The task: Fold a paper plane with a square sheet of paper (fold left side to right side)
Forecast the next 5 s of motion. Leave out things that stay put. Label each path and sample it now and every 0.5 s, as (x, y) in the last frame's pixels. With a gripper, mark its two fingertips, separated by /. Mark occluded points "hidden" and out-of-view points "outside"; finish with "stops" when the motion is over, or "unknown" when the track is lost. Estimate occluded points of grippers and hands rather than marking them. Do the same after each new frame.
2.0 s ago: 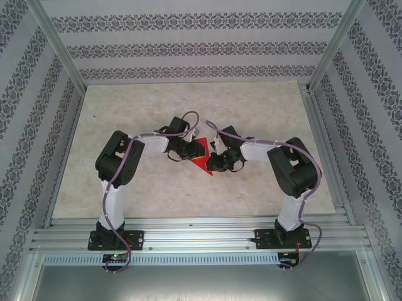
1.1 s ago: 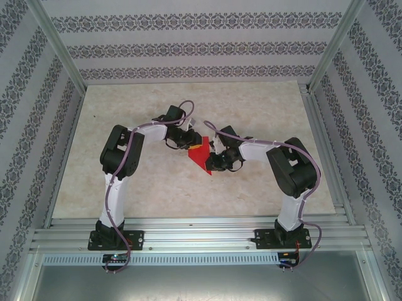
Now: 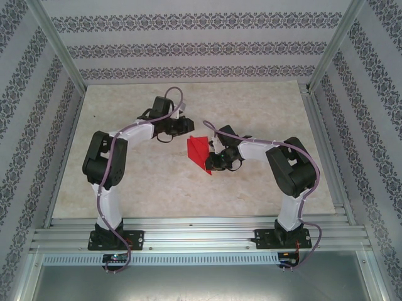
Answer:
robot's left gripper: (191, 130)/(194, 128) (203, 149)/(206, 148) (204, 148)/(206, 148) (204, 148)/(206, 148) (204, 148)/(206, 148) (204, 149)/(206, 148) (204, 148)/(206, 147) (205, 149)/(207, 148) (206, 149)/(209, 148) (196, 126)/(202, 123) (180, 151)/(187, 147)
robot's right gripper: (206, 171)/(208, 171) (206, 171)/(208, 171) (207, 168)/(210, 168) (206, 169)/(208, 170) (203, 167)/(204, 167) (204, 171)/(205, 172) (206, 173)/(207, 174) (209, 175)/(210, 175) (214, 179)/(216, 179) (211, 159)/(217, 161) (206, 151)/(211, 153)

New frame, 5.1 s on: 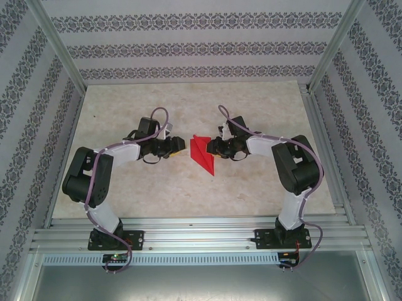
red folded paper: (202, 153) (202, 152) (201, 151) (201, 151) (200, 152) (200, 150) (207, 126) (210, 129) (207, 130) (209, 131) (212, 135)
robot's left gripper: (180, 152)/(186, 147) (185, 151)/(191, 146) (192, 146)/(196, 141) (197, 147)/(201, 143) (199, 145)/(201, 143) (200, 141)/(200, 141) (204, 116)/(204, 116) (206, 119)/(207, 119) (206, 119)/(206, 119) (206, 119)/(206, 119) (171, 119)/(178, 113)
robot's right gripper: (206, 152)/(211, 154) (207, 153)/(207, 153) (204, 151)/(204, 151) (204, 151)/(204, 151) (204, 151)/(204, 151) (211, 146)/(216, 150) (213, 146)/(220, 156) (214, 140)/(217, 148) (211, 141)/(214, 150) (208, 142)/(209, 145) (210, 142)/(210, 142)

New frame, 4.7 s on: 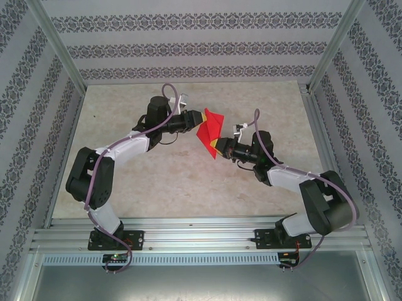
red folded paper: (210, 132) (214, 137) (210, 145) (206, 152) (204, 155) (202, 155) (200, 156) (201, 159) (200, 162) (199, 165) (199, 165)
robot's left gripper: (203, 121)/(206, 119) (149, 120)/(157, 114) (141, 138)/(151, 131) (172, 155)/(180, 150) (197, 150)/(202, 147) (195, 148)/(196, 148) (195, 148)/(195, 148) (195, 151)/(195, 151) (193, 153)/(195, 152) (177, 153)/(187, 156) (189, 176)/(201, 183)
robot's right gripper: (210, 145)/(210, 145) (211, 152)/(211, 152) (205, 167)/(211, 162) (205, 153)/(223, 146) (231, 140)/(252, 141) (217, 148)/(227, 150) (208, 144)/(214, 146) (205, 145)/(209, 147) (207, 149)/(207, 149) stops

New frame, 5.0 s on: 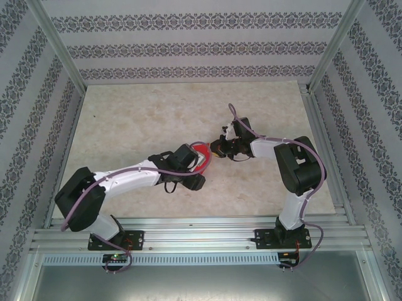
red folded paper: (199, 165) (199, 164) (200, 164) (199, 163) (196, 163) (194, 162) (192, 161) stops
robot's left gripper: (189, 176)/(201, 183) (191, 174)/(202, 181) (194, 176)/(198, 178) (196, 176)/(197, 177) (193, 174)/(194, 174) (192, 172)/(192, 172) (190, 172)/(190, 172) (190, 171)/(190, 171) (188, 171)/(191, 170) (179, 161)/(183, 159) (183, 152)/(186, 151)
robot's right gripper: (207, 152)/(207, 152) (207, 153)/(207, 153) (206, 153)/(207, 154) (214, 147)/(219, 150) (211, 148)/(214, 151) (200, 154)/(203, 156) (193, 160)/(196, 161) (189, 158)/(192, 159) stops

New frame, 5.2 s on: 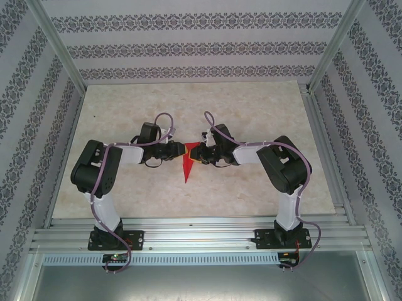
robot's right gripper: (189, 157)/(191, 159) (189, 158)/(191, 159) (189, 158)/(191, 160) (189, 158)/(191, 159) (189, 157)/(191, 159) (197, 152)/(199, 154) (198, 144)/(198, 144) (197, 146)/(197, 146) (195, 146)/(195, 146) stops

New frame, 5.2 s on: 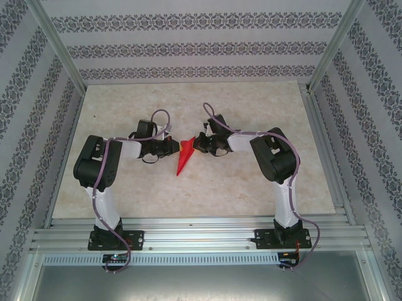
robot's left gripper: (181, 149)/(182, 149) (182, 152)/(182, 152) (182, 153)/(182, 153) (182, 153)/(182, 153) (182, 153)/(182, 153) (182, 153)/(182, 153) (182, 153)/(182, 153) (181, 153)/(182, 153) (173, 153)/(176, 152) (187, 170)/(190, 169) (183, 172)/(187, 171)
robot's right gripper: (193, 148)/(193, 148) (193, 148)/(193, 148) (197, 146)/(199, 147) (186, 150)/(187, 151) (185, 154)/(186, 155) stops

